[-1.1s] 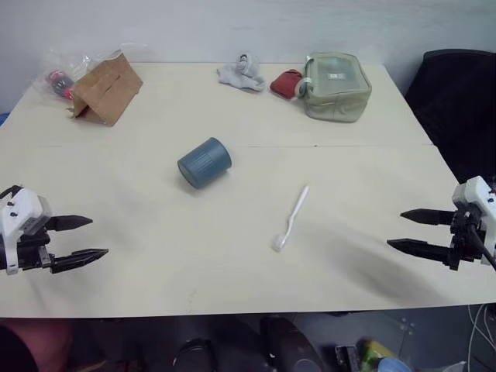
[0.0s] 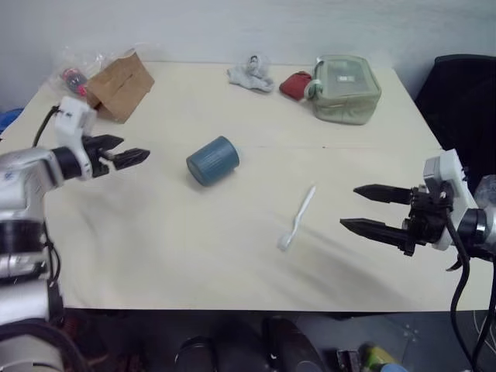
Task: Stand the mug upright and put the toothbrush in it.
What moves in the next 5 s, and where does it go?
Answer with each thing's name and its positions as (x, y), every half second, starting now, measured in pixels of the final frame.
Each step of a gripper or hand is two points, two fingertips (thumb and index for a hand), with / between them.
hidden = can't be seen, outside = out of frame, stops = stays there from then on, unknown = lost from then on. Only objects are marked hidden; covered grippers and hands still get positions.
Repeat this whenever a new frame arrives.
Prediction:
blue mug: (212, 161) (214, 161) (222, 166) (226, 170) (221, 164) (212, 167) (201, 179) (216, 191) (214, 204) (207, 208) (195, 211)
white toothbrush: (298, 218) (298, 217) (299, 217) (300, 217) (301, 218) (304, 219) (308, 220) (306, 219) (306, 219) (301, 218) (293, 217)
left gripper: (124, 139)/(150, 152) (168, 148)/(188, 156) (201, 159)/(211, 159) (212, 164)/(216, 166) (208, 154)/(211, 157) (191, 152)/(195, 155) (169, 159)/(173, 161) (184, 172)/(195, 180) (159, 192)/(187, 215) (128, 213)/(144, 247) (101, 217)/(100, 260)
right gripper: (353, 190)/(339, 221) (347, 185)/(334, 219) (352, 192)/(339, 228) (355, 189)/(342, 227) (353, 192)/(340, 229) (344, 201)/(334, 237) (332, 211)/(325, 245) (336, 212)/(327, 243) (342, 204)/(332, 235) (352, 198)/(342, 229) (347, 194)/(339, 225)

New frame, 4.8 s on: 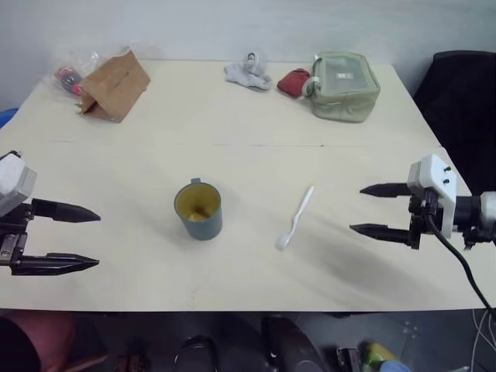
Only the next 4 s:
blue mug: (199, 210) (189, 212) (178, 214) (170, 216) stops
white toothbrush: (296, 218) (289, 217) (283, 216) (277, 214) (226, 169) (175, 124) (120, 141) (124, 166) (145, 190)
left gripper: (101, 219)/(99, 262) (101, 214)/(100, 258) (102, 209)/(101, 254) (102, 205)/(102, 250) (76, 201)/(83, 242) (51, 197)/(64, 234) (39, 190)/(55, 225) (37, 187)/(53, 223) (54, 175)/(69, 210)
right gripper: (359, 191)/(349, 226) (330, 198)/(324, 223) (301, 204)/(300, 219) (278, 209)/(281, 216) (229, 171)/(229, 177) (179, 133)/(177, 138) (127, 148)/(122, 155) (129, 167)/(123, 176) (163, 165)/(151, 194)
human hand: outside outside outside (493, 143)/(494, 151) (491, 155)/(494, 165) (488, 167)/(493, 178) (491, 172)/(494, 186) outside outside

